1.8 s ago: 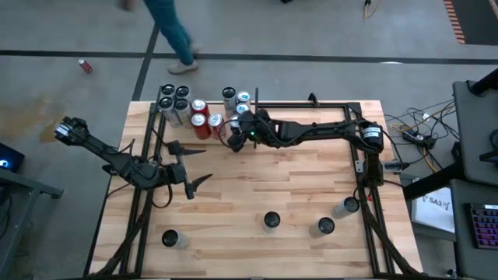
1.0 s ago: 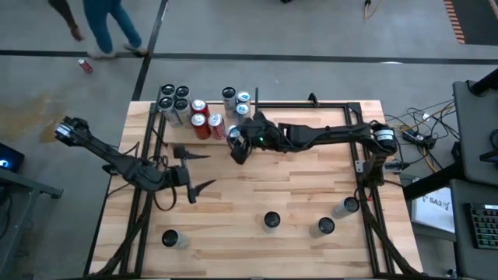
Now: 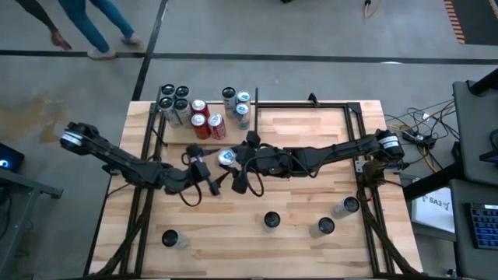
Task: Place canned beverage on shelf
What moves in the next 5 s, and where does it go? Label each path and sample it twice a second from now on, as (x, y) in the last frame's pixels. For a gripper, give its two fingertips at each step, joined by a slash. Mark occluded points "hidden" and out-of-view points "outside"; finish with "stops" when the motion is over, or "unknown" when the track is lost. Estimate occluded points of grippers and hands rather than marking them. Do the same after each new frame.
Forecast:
robot's left gripper: (222, 150)/(232, 169) (224, 152)/(231, 164) (224, 153)/(229, 164) (225, 154)/(230, 164) (225, 153)/(230, 163) (221, 148)/(231, 164) (209, 139)/(221, 156) (194, 129)/(208, 146) stops
robot's right gripper: (220, 163)/(224, 150) (220, 163)/(224, 150) (224, 166)/(230, 147) (228, 165)/(233, 145) (225, 162)/(229, 145) (227, 159)/(229, 146) (233, 143)/(236, 131) (235, 131)/(239, 120) (237, 131)/(241, 120) (240, 133)/(243, 123) (240, 133)/(245, 120)

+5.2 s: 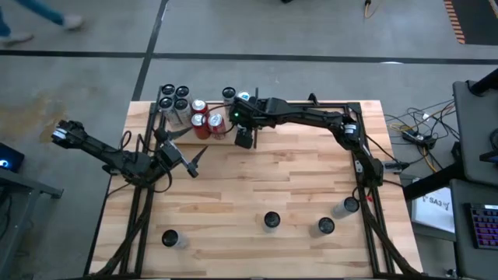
robot's left gripper: (193, 128)/(207, 145) (193, 128)/(207, 145) (189, 124)/(203, 142) (185, 122)/(199, 138) (185, 122)/(199, 138) (185, 122)/(199, 138) (185, 122)/(199, 138) (185, 122)/(200, 139) (199, 144)/(210, 165) (209, 166)/(217, 187) (207, 190)/(209, 213)
robot's right gripper: (240, 132)/(245, 118) (238, 126)/(243, 112) (238, 104)/(243, 95) (240, 97)/(241, 96) (239, 102)/(239, 102) (242, 107)/(242, 107) (242, 107)/(242, 107) (239, 108)/(239, 108) (236, 125)/(236, 125) (237, 157)/(237, 157) (248, 174)/(248, 174)

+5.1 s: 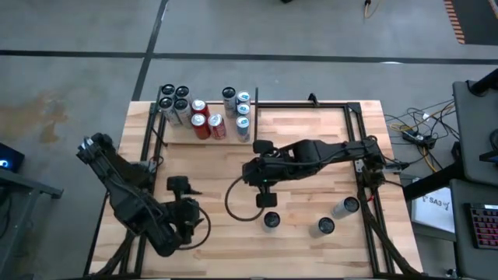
silver can with black lid: hidden hidden (175, 240) (175, 240) (175, 240) (176, 240) (180, 232) (188, 218) (189, 191) (185, 162) hidden
robot's left gripper: (202, 193)/(204, 217) (169, 220)/(171, 242) (165, 230)/(169, 251) (168, 228)/(173, 253) (169, 227)/(174, 252) (171, 225)/(176, 248) (172, 228)/(176, 246) (176, 220)/(178, 235) (195, 180)/(196, 195) (185, 140)/(187, 155) (170, 128)/(173, 141)
robot's right gripper: (249, 176)/(249, 176) (251, 176)/(251, 175) (251, 176)/(251, 176) (251, 176)/(251, 176) (251, 176)/(251, 176) (252, 180)/(252, 180) (253, 181)/(253, 181) (259, 182)/(259, 182) (270, 178)/(270, 178) stops

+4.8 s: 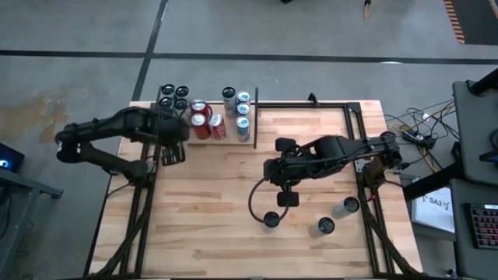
robot's left gripper: (176, 131)/(178, 145) (167, 124)/(170, 137) (170, 118)/(173, 130) (170, 116)/(174, 128) (174, 114)/(178, 126) (172, 115)/(177, 128) (170, 114)/(175, 127) (169, 115)/(174, 127) (167, 113)/(173, 128) (163, 111)/(170, 126) (165, 107)/(174, 120)

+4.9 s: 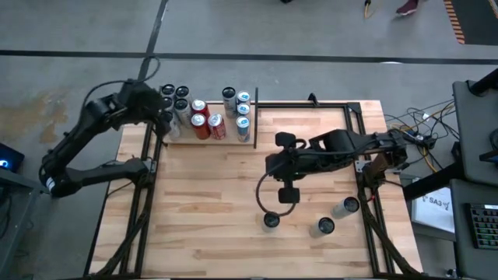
robot's left gripper: (161, 104)/(171, 118) (181, 125)/(185, 132) (186, 146)/(188, 148) (178, 131)/(180, 132) (176, 129)/(178, 130) (173, 127)/(175, 128) (172, 126)/(174, 127) (188, 136)/(190, 137) (206, 159)/(206, 161) (213, 181)/(213, 183) (220, 185)/(220, 187)
robot's right gripper: (267, 172)/(267, 172) (262, 177)/(262, 177) (255, 183)/(255, 183) (254, 185)/(254, 185) (255, 185)/(255, 185) (254, 185)/(254, 185) (254, 185)/(254, 185) (253, 184)/(253, 184) (247, 175)/(247, 175) (247, 173)/(247, 173) (261, 196)/(261, 196)

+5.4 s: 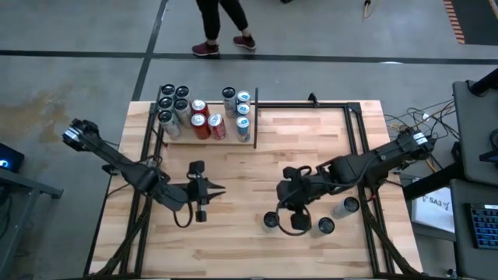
silver can with black lid: (271, 222) (271, 222) (271, 222) (271, 222) (271, 222) hidden hidden (252, 197) (241, 185) (238, 185) (236, 185)
robot's left gripper: (225, 188)/(225, 191) (230, 192)/(230, 195) (230, 192)/(231, 195) (231, 190)/(231, 192) (231, 190)/(231, 192) (231, 188)/(231, 190) (229, 186)/(230, 189) (225, 202)/(225, 204) (226, 192)/(226, 197) (229, 177)/(230, 195) (237, 176)/(239, 195)
robot's right gripper: (278, 209)/(278, 209) (276, 204)/(276, 198) (276, 214)/(276, 195) (276, 226)/(274, 207) (274, 229)/(274, 210) (272, 232)/(271, 213) (269, 226)/(269, 213) (254, 204)/(251, 190) (244, 192)/(240, 179) (244, 192)/(240, 179) (240, 192)/(235, 179)

